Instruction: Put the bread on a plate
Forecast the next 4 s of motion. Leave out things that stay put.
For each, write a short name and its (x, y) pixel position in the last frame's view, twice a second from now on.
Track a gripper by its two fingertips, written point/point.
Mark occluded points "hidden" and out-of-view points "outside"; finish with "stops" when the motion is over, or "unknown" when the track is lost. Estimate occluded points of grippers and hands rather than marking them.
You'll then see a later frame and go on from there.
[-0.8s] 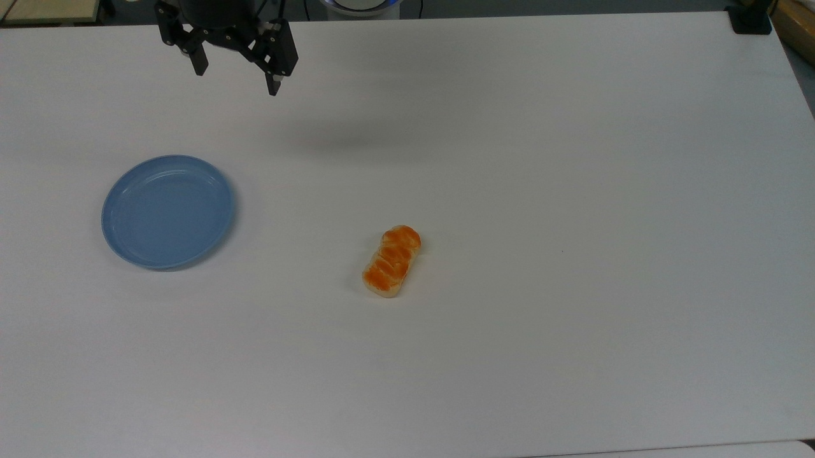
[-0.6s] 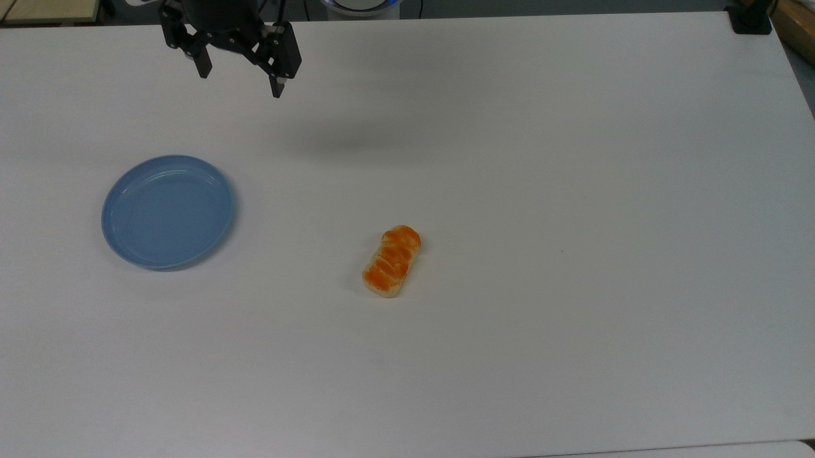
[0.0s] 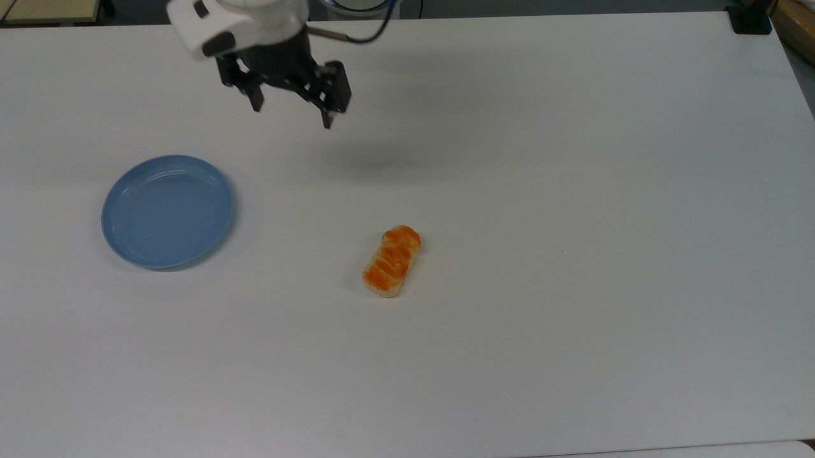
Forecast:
orange-topped bread loaf: (392, 261) (392, 261) (392, 261) (393, 264) (292, 227) (207, 207) (177, 209) stops
gripper: (265, 112)/(328, 127) (346, 209)/(400, 231) (366, 240)/(417, 261) (390, 254)/(413, 263) (312, 214)/(330, 220) (183, 190)/(203, 196) (167, 200)/(198, 210) (141, 172)/(198, 191) (216, 62)/(286, 71)

